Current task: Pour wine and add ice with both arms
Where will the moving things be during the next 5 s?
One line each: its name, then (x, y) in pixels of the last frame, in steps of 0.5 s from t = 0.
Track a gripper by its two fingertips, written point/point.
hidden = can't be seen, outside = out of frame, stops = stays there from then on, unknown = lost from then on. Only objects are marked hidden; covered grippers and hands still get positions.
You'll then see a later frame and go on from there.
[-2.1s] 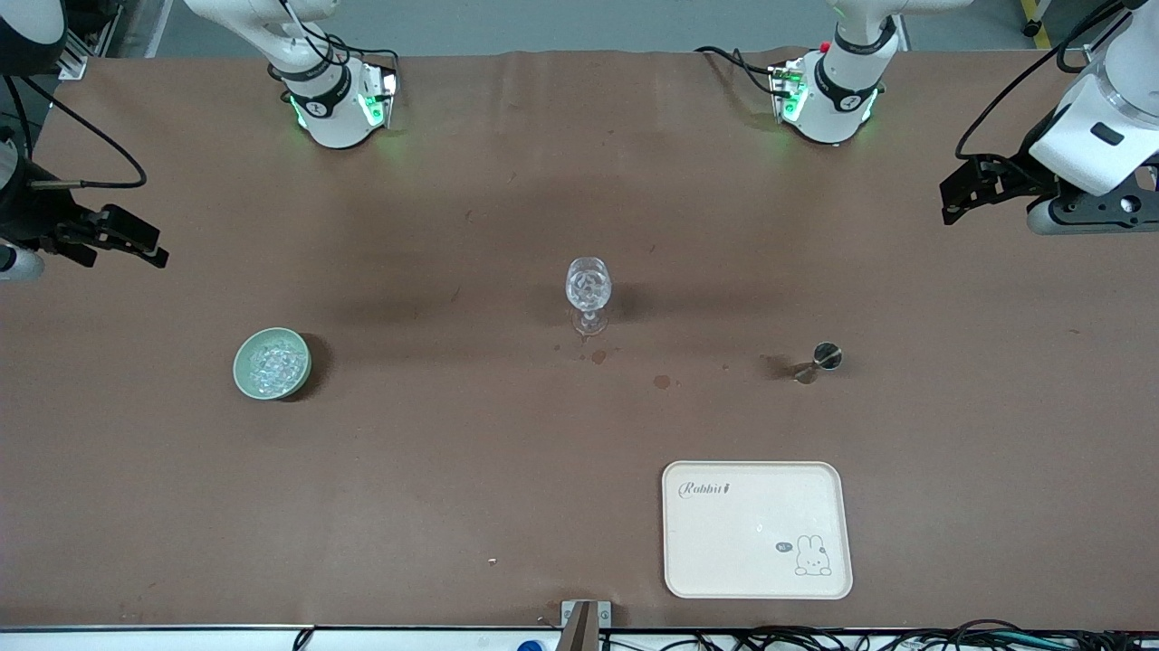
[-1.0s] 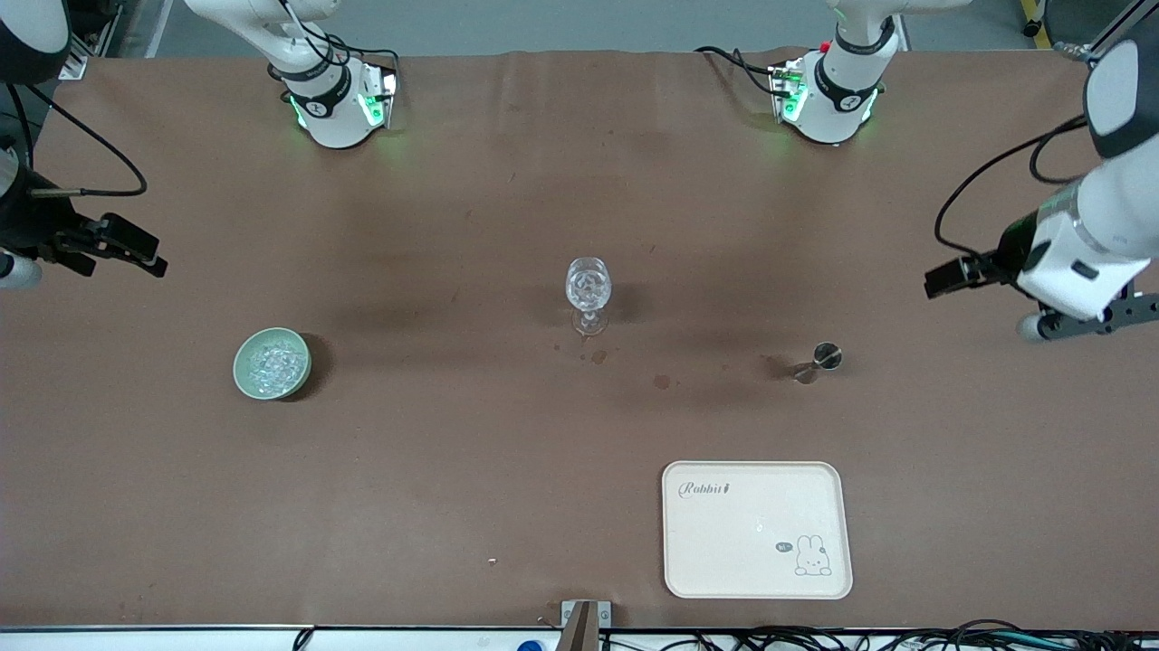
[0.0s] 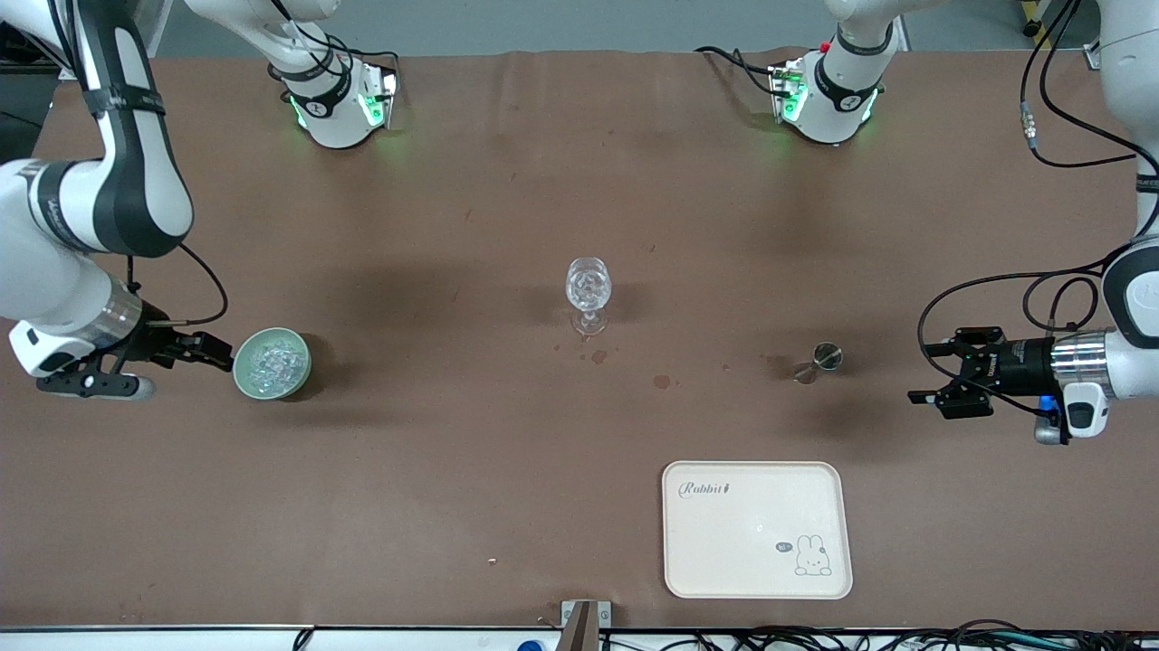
robot's left gripper: (911, 396)/(922, 353) (886, 403)/(888, 357) (857, 402)/(858, 357) (837, 394)/(839, 352) (826, 386)/(828, 348) (818, 386)/(820, 349) (814, 383)/(816, 350) (809, 379)/(811, 352) (807, 373)/(808, 355) stops
robot's right gripper: (173, 362)/(227, 365) (203, 373)/(252, 377) (224, 366)/(271, 369) (237, 365)/(280, 368) (247, 364)/(284, 367) (256, 365)/(289, 367) (265, 366)/(285, 367) (264, 365)/(278, 366) (218, 365)/(233, 366) (190, 356)/(206, 357) (135, 324)/(153, 325)

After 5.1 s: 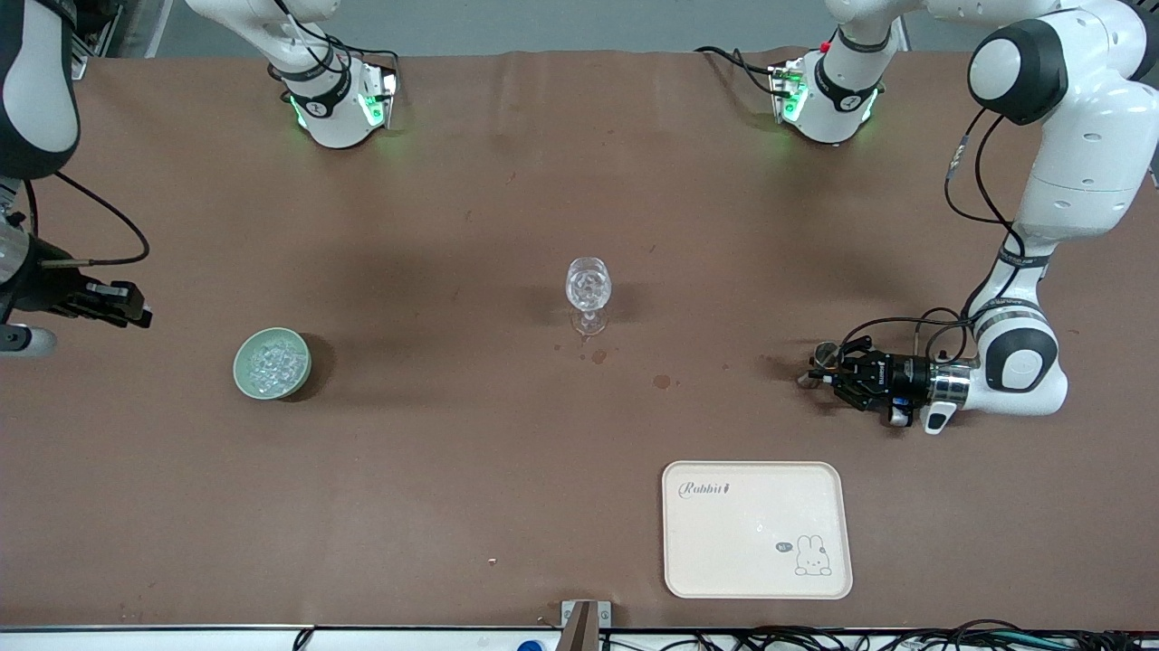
metal jigger: (817, 365) (796, 365) (768, 351) (738, 333) (703, 313) (654, 291) (614, 277) (622, 269) (624, 272) (617, 270) (613, 267)
robot's left gripper: (809, 373)/(810, 363) (788, 374)/(789, 364) (770, 367)/(772, 357) (733, 350)/(736, 340) (694, 323)/(697, 312) (649, 305)/(652, 294) (613, 288)/(616, 277) (628, 283)/(631, 271) stops
robot's right gripper: (127, 320)/(146, 321) (117, 280)/(137, 280) stops

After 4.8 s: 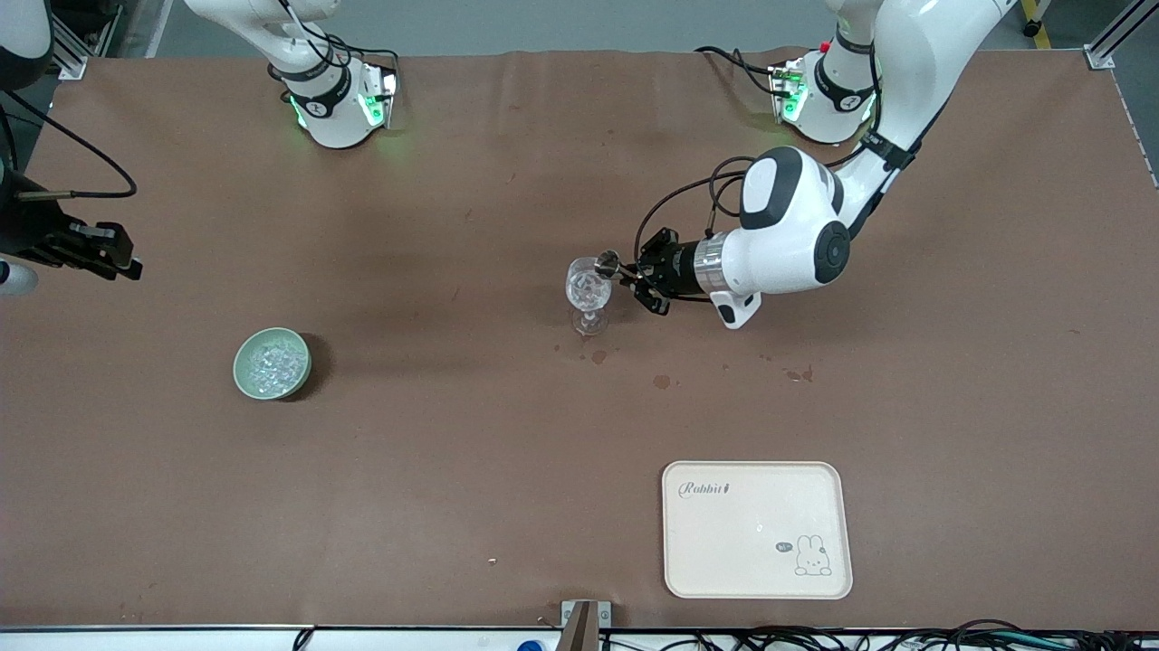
metal jigger: (614, 268) (611, 266) (608, 267) (605, 267) (605, 266) (607, 267) (609, 269) (610, 270) (603, 271) (606, 274) (665, 327)
robot's left gripper: (623, 282)/(625, 271) (624, 280)/(625, 269) (624, 283)/(625, 271) (621, 280)/(621, 269) (622, 276)/(623, 265) (629, 279)/(629, 267) (628, 279)/(628, 267) (630, 281)/(630, 270) (620, 282)/(620, 270) (613, 281)/(615, 269) (668, 338)/(669, 325)
robot's right gripper: (117, 273)/(137, 273) (119, 271)/(139, 271) (119, 271)/(139, 271) (119, 271)/(139, 271) (119, 271)/(139, 271) (119, 271)/(139, 271) (119, 271)/(139, 271) (120, 271)/(140, 271) (124, 271)/(143, 271) (187, 269)/(206, 269) (369, 257)/(388, 258)

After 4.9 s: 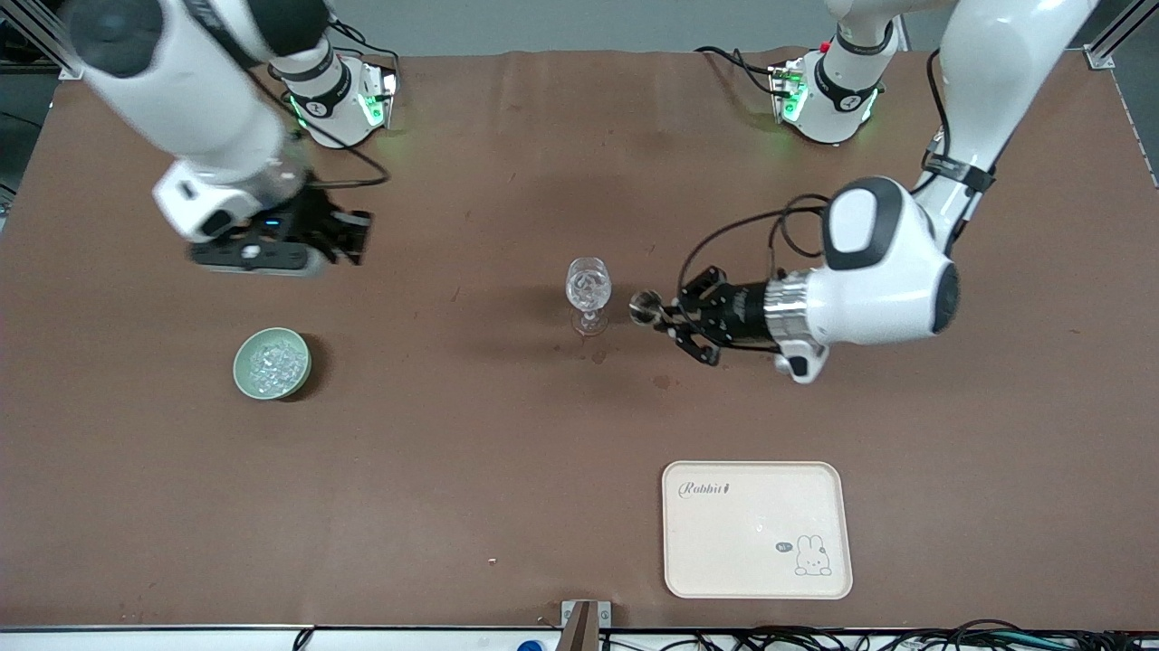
metal jigger: (648, 313) (744, 393) (781, 451) (808, 494) stops
robot's left gripper: (656, 325)/(658, 312) (737, 406)/(736, 392) (792, 489)/(788, 476) (802, 507)/(798, 494) (799, 508)/(794, 496) (799, 506)/(793, 494) (798, 505)/(792, 492) (811, 516)/(797, 484) (863, 501)/(847, 448) (948, 438)/(953, 387) (958, 358)/(1007, 328)
robot's right gripper: (336, 257)/(355, 258) (491, 270)/(508, 272) (561, 265)/(577, 266) (581, 267)/(597, 267) (571, 285)/(587, 285) (573, 282)/(590, 282) (562, 275)/(610, 273) (521, 285)/(577, 288) (326, 315)/(387, 329) (206, 311)/(264, 330) (155, 295)/(214, 312)

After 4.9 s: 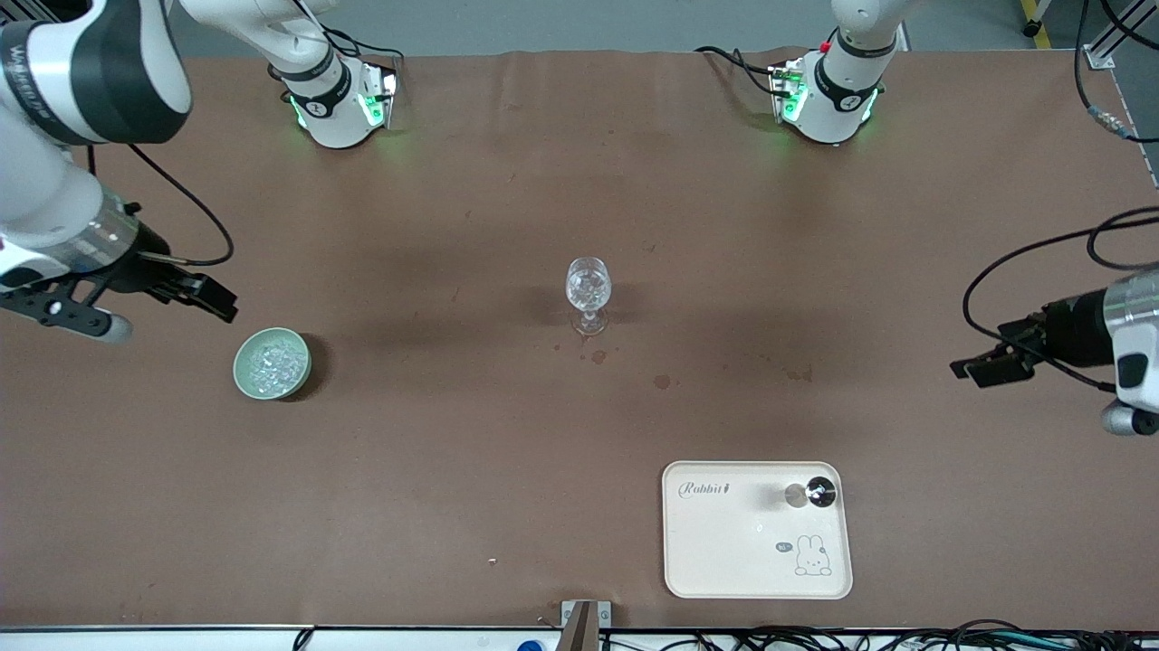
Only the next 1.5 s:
robot's left gripper: (957, 368)/(1001, 333) (958, 321)/(1025, 306) (957, 261)/(1037, 251) (974, 201)/(1056, 197)
robot's right gripper: (169, 298)/(227, 315) (94, 285)/(158, 296) (35, 250)/(109, 260) outside/(80, 238)

